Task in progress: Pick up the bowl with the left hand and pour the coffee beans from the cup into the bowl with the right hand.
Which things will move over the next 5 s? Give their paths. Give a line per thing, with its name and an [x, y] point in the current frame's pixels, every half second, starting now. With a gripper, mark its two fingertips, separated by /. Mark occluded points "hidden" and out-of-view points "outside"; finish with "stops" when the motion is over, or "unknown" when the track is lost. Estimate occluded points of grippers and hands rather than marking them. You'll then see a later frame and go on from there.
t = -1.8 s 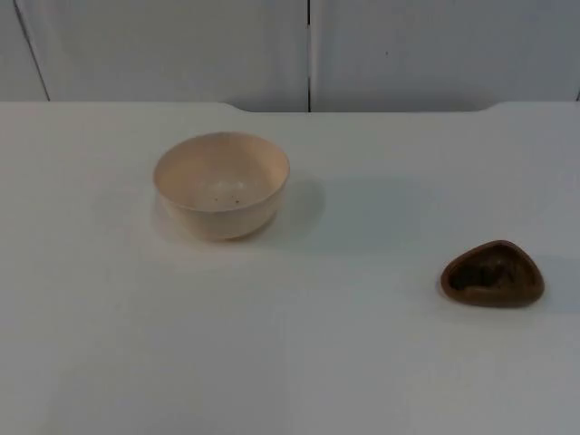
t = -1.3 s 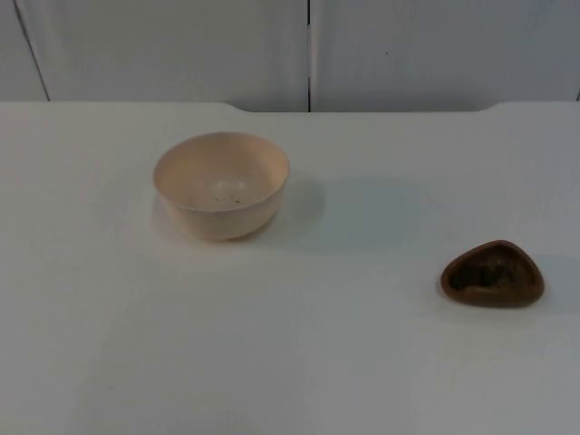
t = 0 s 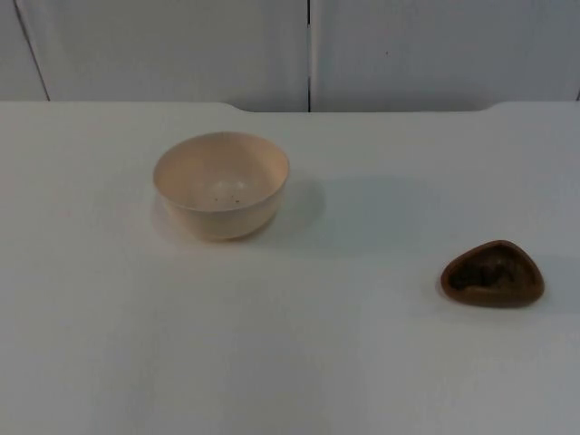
pale pink bowl: [221, 186] [221, 186] [221, 186] [221, 186] [221, 186] [221, 186] [221, 186] [221, 186] [221, 186] [223, 185] [227, 174]
robot's left gripper: outside outside outside outside [8, 81]/[89, 50] [82, 154]/[151, 121] [119, 197]/[176, 156] [131, 232]/[182, 187] [145, 224]/[194, 181] [161, 210]/[179, 195] [177, 209]/[178, 208]

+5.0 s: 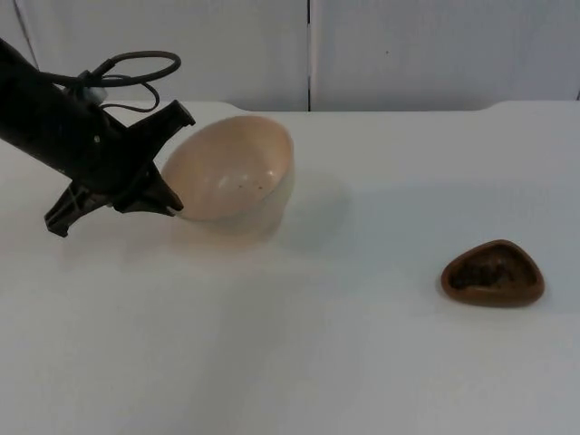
pale pink bowl: [227, 174] [208, 169] [235, 219] [243, 255] [229, 244] [215, 233] [210, 228] stops
robot's left gripper: [177, 209]/[178, 208] [150, 184]/[152, 183] [150, 199]/[152, 199] [167, 231]/[168, 231] [137, 218]/[139, 218] [128, 215]/[129, 215] [128, 217]/[129, 217] [127, 217]/[129, 217] [130, 215]/[132, 215] stops

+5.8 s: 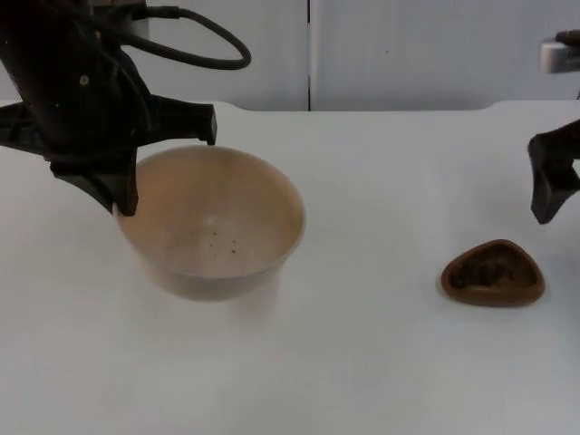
robot's right gripper: [550, 216]/outside [534, 252]/outside [525, 265]/outside [522, 260]/outside [520, 256]/outside [520, 268]/[575, 261] [519, 264]/[570, 258] [519, 269]/[568, 262] [525, 273]/[561, 268] [526, 272]/[559, 268] [529, 269]/[553, 266]

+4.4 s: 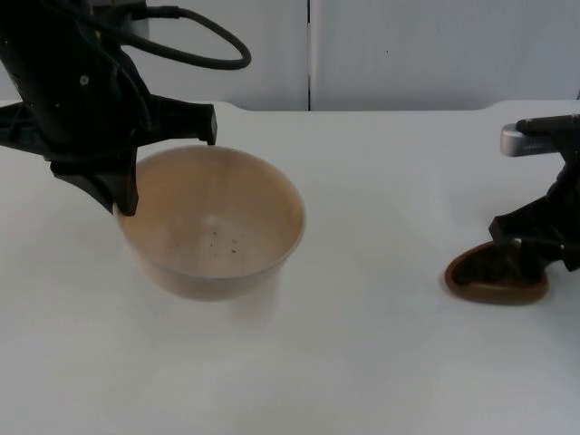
brown wooden cup: [498, 273] [502, 271] [508, 268] [519, 239] [534, 191] [549, 144] [426, 96] [328, 108] [327, 103] [316, 60] [304, 17]
coffee beans: [482, 274] [487, 272] [492, 267] [502, 238] [516, 193] [530, 148] [405, 102] [306, 117] [305, 113] [293, 71] [280, 29]
robot's right gripper: [525, 272]/[560, 268] [528, 270]/[555, 266] [535, 264]/[542, 263] [561, 226]/[568, 225] outside outside [469, 91]/[477, 88] [351, 93]/[359, 89] [355, 87]/[362, 81] [368, 7]/[375, 1] outside

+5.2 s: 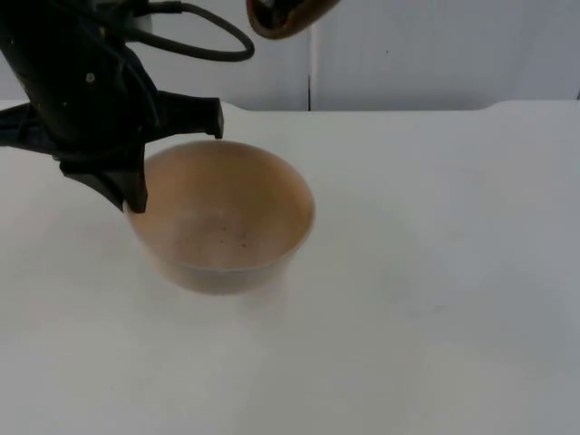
pale pink bowl: [219, 217] [221, 217] [222, 216] [224, 215] [225, 213] [225, 211] [227, 209] [227, 209] [228, 210] [230, 212] [232, 214]
brown wooden cup: [300, 0] [305, 0] [298, 0] [291, 0] [293, 0] hidden hidden hidden hidden hidden [324, 22]
coffee beans: [275, 12] [281, 11] [277, 16] [256, 109] [229, 238] [224, 238] [221, 241] [227, 245] [229, 246] [232, 247] [236, 248]
robot's left gripper: [138, 208]/[140, 207] [141, 209]/[143, 208] [142, 209]/[144, 209] [144, 209]/[145, 209] [146, 208]/[147, 207] [146, 208]/[148, 208] [148, 206]/[150, 206] stops

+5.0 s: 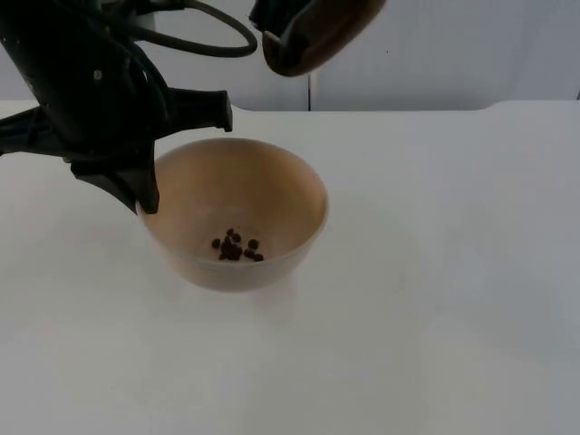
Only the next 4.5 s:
pale pink bowl: [232, 214] [232, 214] [234, 211] [234, 202] [233, 190] [239, 216] [248, 256] [247, 256] [243, 258] [239, 262]
brown wooden cup: [324, 22] [351, 47] [376, 43] [416, 88] [461, 172] [487, 244] [500, 301] [502, 323] [500, 329] [500, 331]
coffee beans: [236, 248] [236, 248] [237, 245] [239, 236] [239, 227] [247, 249] [259, 284] [258, 283] [254, 286] [250, 290]
robot's left gripper: [151, 207]/[153, 207] [151, 208]/[153, 208] [152, 206]/[154, 206] [155, 202]/[156, 202] [156, 198]/[158, 197] [168, 203]/[170, 203] [183, 259]/[184, 258] [180, 258]/[181, 258] [161, 267]/[181, 268] [146, 247]/[197, 249]
robot's right gripper: outside [380, 17]/[388, 11] [400, 32]/[407, 28] [428, 30]/[435, 27] [469, 146]/[476, 143] [521, 246]/[528, 244] [528, 296]/[535, 294] [530, 325]/[537, 323] [526, 325]/[537, 322] [503, 331]/[557, 321]

